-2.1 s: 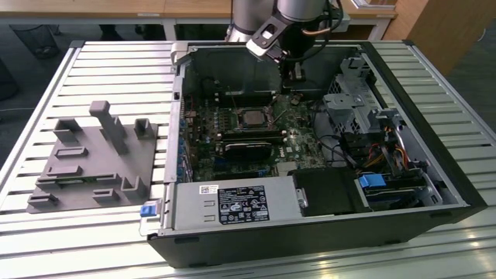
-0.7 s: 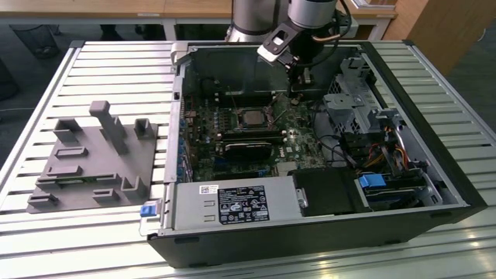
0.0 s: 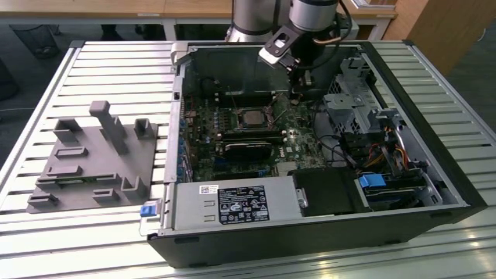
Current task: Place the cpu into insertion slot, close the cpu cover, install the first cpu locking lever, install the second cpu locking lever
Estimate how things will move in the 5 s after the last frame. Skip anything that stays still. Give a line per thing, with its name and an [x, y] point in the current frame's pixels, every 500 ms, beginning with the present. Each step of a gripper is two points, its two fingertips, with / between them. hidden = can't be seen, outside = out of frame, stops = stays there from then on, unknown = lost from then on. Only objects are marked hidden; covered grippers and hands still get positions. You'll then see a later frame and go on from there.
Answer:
gripper: [292, 103]/[292, 103] [292, 104]/[292, 104] [292, 106]/[292, 106] [290, 106]/[290, 106] [287, 107]/[287, 106] [286, 107]/[286, 107] [285, 108]/[285, 107] [285, 108]/[285, 108] stops

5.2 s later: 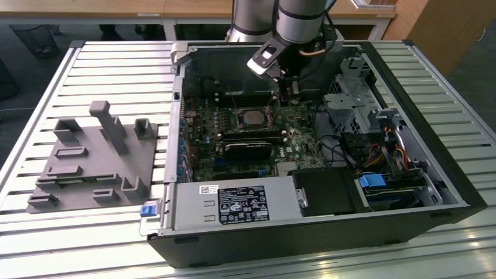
gripper: [282, 110]/[282, 110] [281, 111]/[281, 111] [280, 112]/[280, 112] [279, 113]/[279, 113] [278, 114]/[278, 114] [277, 115]/[277, 115] [276, 116]/[276, 116] [275, 117]/[275, 117] [274, 118]/[274, 118] [272, 119]/[272, 119] [269, 120]/[269, 120]

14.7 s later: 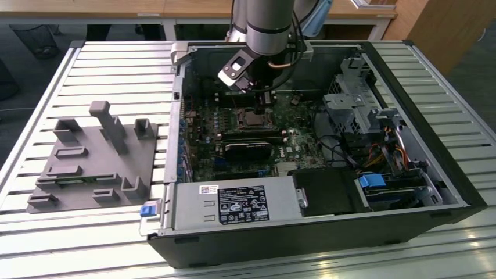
gripper: [260, 118]/[260, 118] [259, 118]/[259, 118] [256, 119]/[256, 119] [253, 120]/[253, 120] [252, 120]/[252, 120] [251, 120]/[251, 120] [250, 120]/[250, 120] stops

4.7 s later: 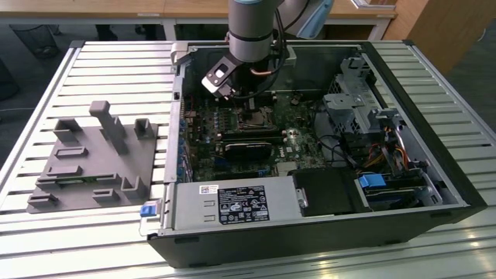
gripper: [247, 122]/[247, 122] [247, 120]/[247, 120] [247, 119]/[247, 119] [249, 119]/[249, 119] [251, 119]/[251, 119] [252, 118]/[251, 118] [255, 118]/[255, 118] stops

